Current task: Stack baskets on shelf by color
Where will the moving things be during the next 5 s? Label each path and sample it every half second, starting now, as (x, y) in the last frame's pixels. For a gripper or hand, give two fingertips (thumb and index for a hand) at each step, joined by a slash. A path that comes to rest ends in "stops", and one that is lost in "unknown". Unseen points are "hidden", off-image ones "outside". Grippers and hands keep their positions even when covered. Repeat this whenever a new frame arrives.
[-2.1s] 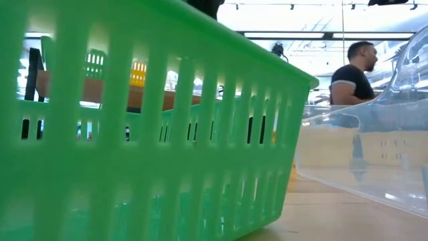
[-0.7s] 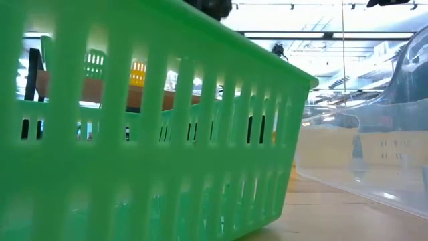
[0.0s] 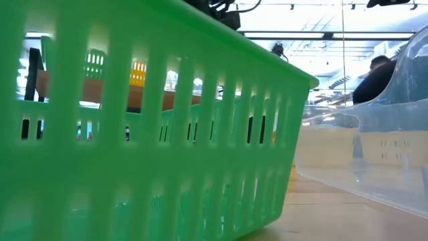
robot's left gripper: (226, 71)/(227, 71) (231, 68)/(232, 68) (223, 38)/(224, 38) (212, 56)/(213, 55) (222, 63)/(223, 63) (220, 47)/(220, 47) (207, 55)/(207, 55) (219, 68)/(219, 68) (216, 61)/(216, 61) (217, 15)/(218, 13) outside
robot's right gripper: outside/(370, 6) outside/(368, 8) outside/(366, 10) outside/(353, 7) outside/(348, 10) outside/(348, 11) outside/(343, 14) outside/(340, 18) outside/(341, 16) outside/(345, 19) (330, 35)/(324, 50)

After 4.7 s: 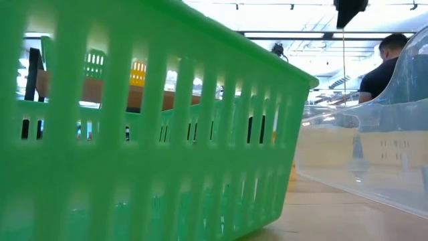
yellow slotted basket: (313, 151) (313, 151) (313, 151) (314, 149) (318, 142) hidden hidden hidden hidden hidden hidden
robot's right gripper: (340, 14)/(339, 31) (320, 48)/(313, 64) (307, 113)/(300, 119) (308, 148)/(304, 149) (302, 110)/(301, 110) outside outside outside outside outside outside

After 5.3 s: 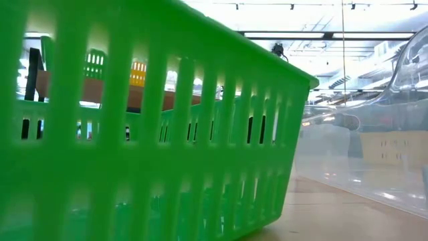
robot's left gripper: outside outside outside outside outside (163, 8)/(163, 8) (167, 21)/(167, 21) (139, 20)/(139, 19) (139, 34)/(140, 33) (152, 20)/(152, 20) (156, 33)/(156, 32)
robot's right gripper: outside outside outside outside outside/(261, 1) outside/(273, 10) outside/(289, 20) (289, 0)/(287, 26) (285, 6)/(285, 29) stops

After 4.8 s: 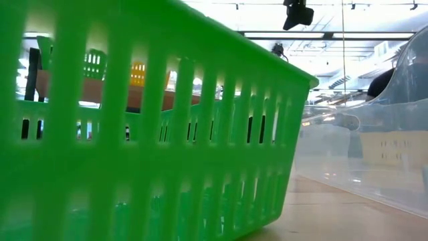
robot's left gripper: (152, 24)/(152, 24) (152, 41)/(152, 41) (151, 42)/(154, 40) (147, 38)/(154, 29) (153, 52)/(159, 46) (150, 63)/(158, 59) (151, 64)/(159, 61) (153, 63)/(157, 62) (158, 63)/(160, 62) (157, 63)/(158, 62) (155, 62)/(156, 62)

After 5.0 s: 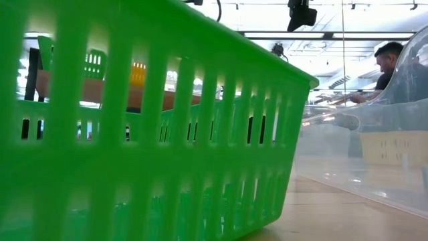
green slotted basket: (127, 131) (127, 131) (127, 131) (127, 131) (127, 131) (127, 131) (127, 131) (120, 134) (111, 137) (102, 141) (100, 142)
human hand: (353, 95)/(350, 97) (354, 93)/(352, 95) (352, 91)/(350, 93) (350, 90)/(347, 92) (350, 89)/(347, 91) (353, 92)/(350, 94) (340, 87)/(337, 89) (342, 87)/(339, 89) (347, 87)/(344, 90) (353, 88)/(349, 90) (354, 91)/(351, 93)
robot's left gripper: (155, 62)/(156, 62) (155, 62)/(156, 62) (164, 46)/(167, 42) outside outside outside (88, 11)/(91, 5) (87, 86)/(88, 83) (44, 133)/(45, 132) (47, 86)/(47, 86) (151, 23)/(152, 22)
robot's right gripper: (289, 8)/(289, 31) (288, 8)/(290, 31) (288, 8)/(290, 31) outside/(295, 26) outside/(296, 25) (305, 2)/(301, 27) (305, 2)/(301, 27) (301, 4)/(298, 28) (301, 5)/(297, 28) (294, 11)/(292, 34) (295, 13)/(293, 36)

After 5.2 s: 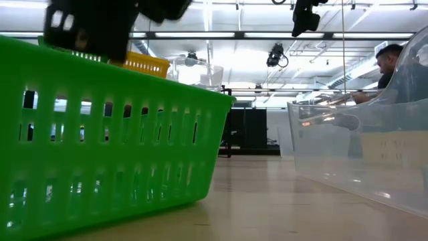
green slotted basket: (100, 142) (84, 143) (58, 144) (58, 144) (58, 144) (58, 144) (77, 82) (98, 35) (108, 22) (112, 4) (120, 4)
human hand: (354, 93)/(352, 95) outside outside outside outside (340, 100)/(334, 102) (348, 89)/(345, 91) (346, 86)/(342, 88) stops
robot's left gripper: (122, 62)/(123, 61) (58, 133)/(59, 134) (51, 97)/(51, 98) (116, 24)/(117, 22) (62, 63)/(80, 46) (48, 141)/(55, 144) (60, 82)/(60, 82) (122, 0)/outside outside outside outside
robot's right gripper: (295, 13)/(294, 36) (296, 14)/(294, 36) (296, 14)/(294, 36) (301, 15)/(298, 37) (314, 17)/(309, 39) (315, 17)/(310, 39) (314, 17)/(310, 39) (312, 16)/(307, 39) (307, 16)/(302, 39) (301, 22)/(299, 42) (296, 26)/(296, 45)

